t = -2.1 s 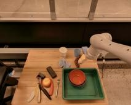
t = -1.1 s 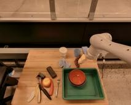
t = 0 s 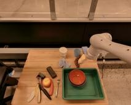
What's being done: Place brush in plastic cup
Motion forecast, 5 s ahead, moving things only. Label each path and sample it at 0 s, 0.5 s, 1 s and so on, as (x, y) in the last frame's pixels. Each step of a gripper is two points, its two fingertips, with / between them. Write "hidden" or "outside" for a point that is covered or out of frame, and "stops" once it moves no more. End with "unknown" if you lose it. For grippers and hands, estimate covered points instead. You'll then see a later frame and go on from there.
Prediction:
robot's right gripper: (81, 62)/(95, 62) (76, 62)/(90, 60) (60, 64)/(72, 58) (50, 70)/(61, 62) (50, 72)/(62, 63) (43, 74)/(54, 65) (40, 75)/(50, 66) (37, 78)/(48, 68) (35, 81)/(46, 71) (33, 85)/(44, 76) (31, 88)/(43, 80)

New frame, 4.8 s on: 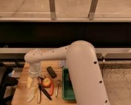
black-handled brush: (43, 86) (43, 87) (41, 90) (41, 90) (41, 90) (41, 90) (41, 90) (42, 89) (44, 86) (47, 79) (54, 70)
red-yellow apple: (47, 83) (47, 84) (46, 88) (46, 88) (46, 88) (46, 88) (47, 87) (48, 85) (49, 83) (49, 83) (49, 88)
banana peel: (35, 95) (35, 95) (33, 99) (33, 99) (33, 99) (33, 99) (34, 99) (35, 98) stops
orange carrot: (51, 87) (52, 87) (53, 87) (53, 87) (53, 87) (53, 87) (53, 87) (54, 86) (55, 85) (54, 85) (54, 84)
robot's right gripper: (31, 87)/(43, 79) (32, 89)/(44, 80) (34, 91)/(47, 83) (34, 91)/(46, 84) (32, 91)/(45, 83) (31, 92)/(44, 84) (35, 90)/(42, 85) (39, 87)/(40, 86) (40, 83)/(41, 83) (43, 77)/(44, 77) (51, 66)/(51, 66)

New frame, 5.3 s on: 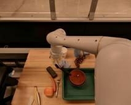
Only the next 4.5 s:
black-handled brush: (59, 66) (73, 65) (76, 63) (78, 61) (78, 57) (76, 55) (77, 56) (78, 57) stops
red-yellow apple: (49, 92) (49, 93) (48, 90) (48, 88) (48, 90) stops
red and black bowl: (77, 78) (77, 78) (77, 78) (78, 78) (80, 77) stops
robot's right gripper: (57, 63)/(58, 62) (71, 61)/(72, 61) (74, 59)/(75, 59) (77, 58)/(78, 58) (77, 52)/(77, 52) (75, 51)/(76, 51) (76, 52)/(76, 52) (78, 53)/(78, 53) (76, 53)/(81, 54) (74, 52)/(84, 53)

